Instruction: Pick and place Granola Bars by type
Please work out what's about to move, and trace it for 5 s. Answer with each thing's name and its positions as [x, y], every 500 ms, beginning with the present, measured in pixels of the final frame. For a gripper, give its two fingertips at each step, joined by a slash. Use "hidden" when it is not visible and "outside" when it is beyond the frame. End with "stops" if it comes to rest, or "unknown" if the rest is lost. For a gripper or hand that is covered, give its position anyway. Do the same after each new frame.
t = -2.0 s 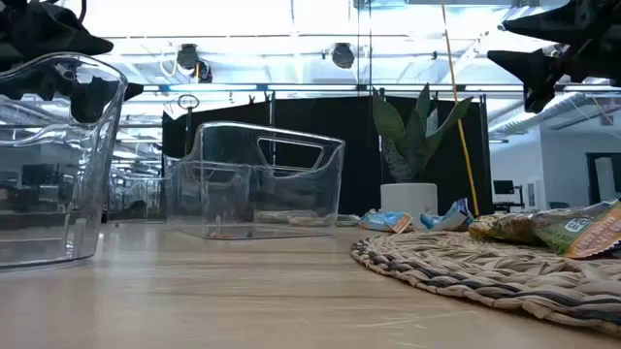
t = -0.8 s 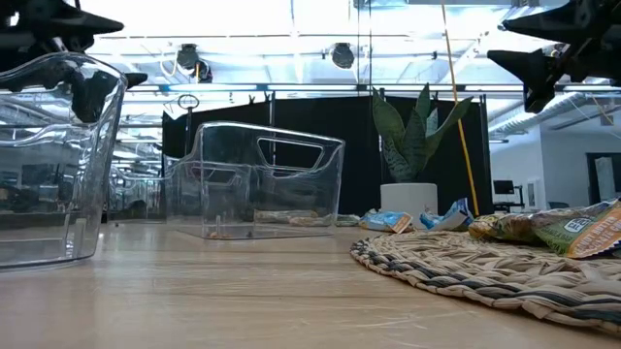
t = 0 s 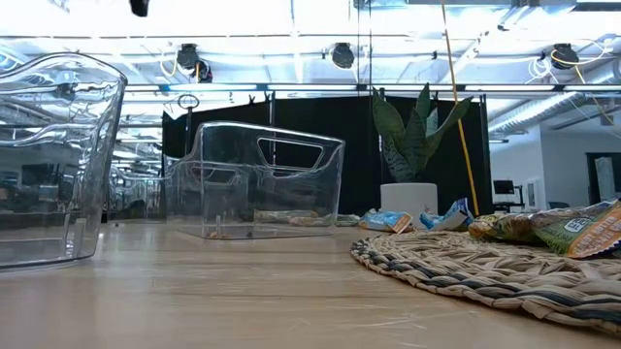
green and white granola bar: [328, 220] [328, 220] [328, 220] [328, 220] [328, 220] [332, 210] [344, 184] [355, 158] [369, 8] hidden [243, 0]
robot's left gripper: outside outside outside outside outside outside [223, 4]/outside outside outside outside outside
robot's right gripper: outside outside [368, 85]/[383, 81] [370, 105]/[370, 98] [367, 153]/[356, 143] [380, 219]/[363, 211] [377, 222]/[372, 220] [374, 147]/[374, 146] [369, 11]/[369, 11] outside outside

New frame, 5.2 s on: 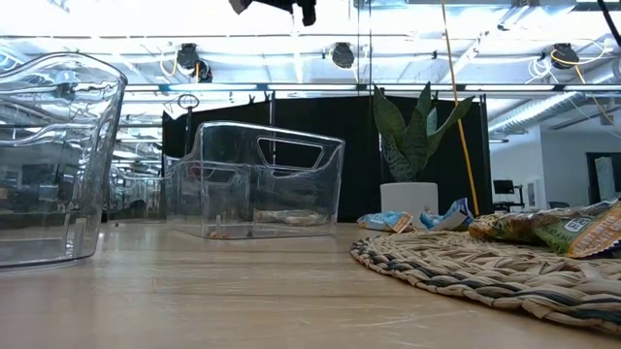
green and white granola bar: [243, 0] [229, 10] [238, 107] [245, 187] [280, 213] stops
blue granola bar: [447, 217] [447, 217] [447, 217] [447, 217] [447, 214] [446, 197] [445, 180] hidden hidden hidden hidden
orange, green and blue granola bar: [555, 230] [555, 230] [555, 230] [555, 230] [556, 230] [562, 231] [568, 231] stops
robot's left gripper: outside outside [271, 88]/[271, 87] [277, 161]/[278, 159] [280, 78]/[282, 49] [280, 14]/outside [282, 5]/outside outside outside [328, 4]/outside outside
robot's right gripper: outside outside outside [443, 107]/[449, 125] [458, 185]/[478, 193] [443, 224]/[466, 231] [453, 224]/[454, 224] [388, 49]/[389, 50] outside [320, 0]/[320, 2] outside

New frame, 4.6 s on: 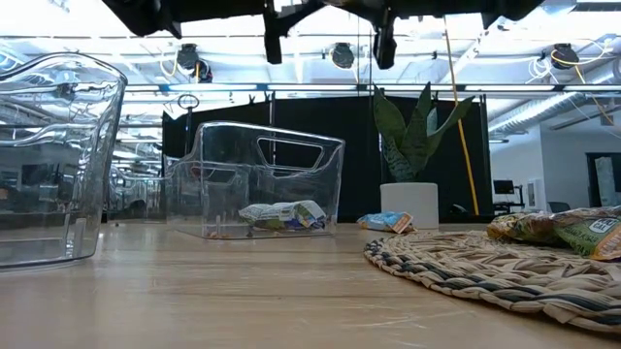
blue granola bar: hidden hidden [272, 63] [231, 175] [239, 214] stops
green and white granola bar: hidden hidden hidden hidden hidden hidden [475, 8] hidden [303, 0] [269, 68] [235, 137]
robot's left gripper: outside outside [279, 64]/[280, 61] [256, 171]/[257, 170] [278, 138]/[280, 110] [282, 18]/outside outside outside outside outside [278, 105]/[278, 104]
robot's right gripper: outside/[318, 0] outside outside [586, 64]/[542, 93] [617, 205]/[566, 208] outside/[600, 236] [452, 0]/[451, 1] outside outside outside outside

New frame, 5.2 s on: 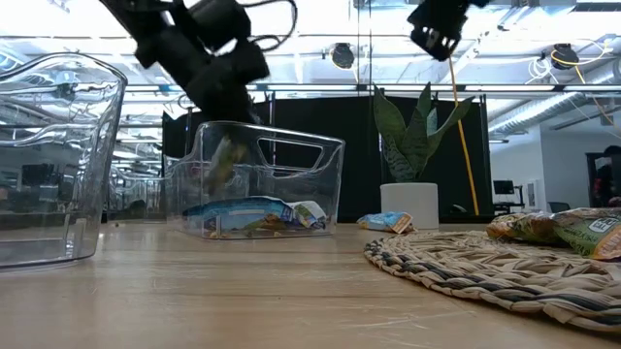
green and white granola bar: [224, 163] [224, 196] [247, 214] stops
orange, green and blue granola bar: [571, 232] [571, 232] [571, 232] [546, 194] [507, 134] hidden hidden hidden hidden [65, 32] [50, 114]
robot's left gripper: [268, 150]/[268, 150] [260, 203]/[259, 199] [291, 88]/[282, 51] outside outside outside outside outside outside outside outside
robot's right gripper: outside/[404, 17] [510, 107]/[462, 118] [572, 195]/[502, 199] [540, 249]/[504, 247] outside outside outside outside outside outside/[351, 3] [362, 7]/[355, 35]

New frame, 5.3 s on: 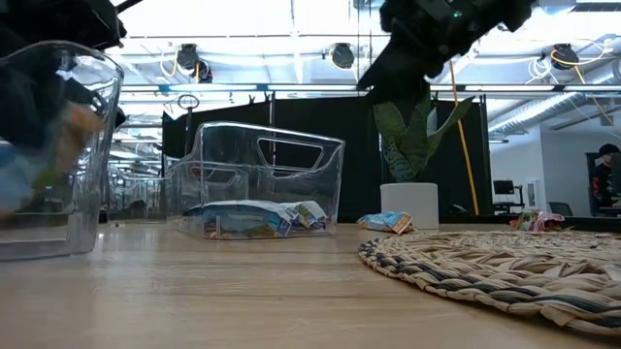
orange, green and blue granola bar: [41, 163] [40, 198] [39, 227] stops
blue and orange granola bar: [386, 222] [386, 222] [386, 222] [389, 220] [373, 93] [362, 8] hidden hidden hidden hidden [18, 124]
robot's left gripper: [34, 163]/[7, 153] [71, 71]/outside [77, 24]/outside outside outside outside outside outside outside outside outside
robot's right gripper: [356, 85]/[360, 102] [384, 102]/[396, 118] [368, 194]/[388, 197] [377, 229]/[395, 230] [384, 134]/[384, 134] outside outside outside outside outside outside

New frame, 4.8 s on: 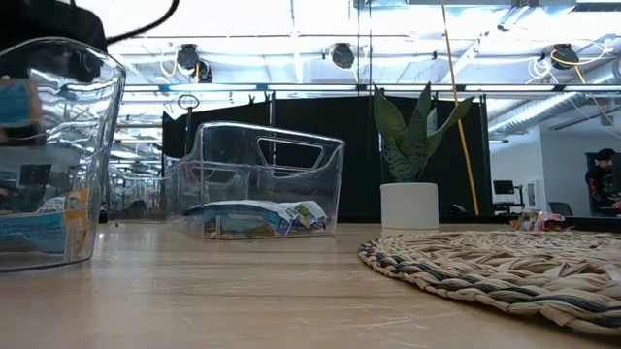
blue and orange granola bar: [10, 102] [30, 158] [39, 180] stops
robot's left gripper: outside [168, 47]/outside [279, 87]/[289, 75] [311, 168]/[321, 159] [309, 201]/[321, 195] [303, 207]/[314, 203] [332, 167]/[342, 160] [298, 173]/[314, 170] [295, 210]/[311, 209] [297, 214]/[311, 214] [298, 216]/[298, 216]

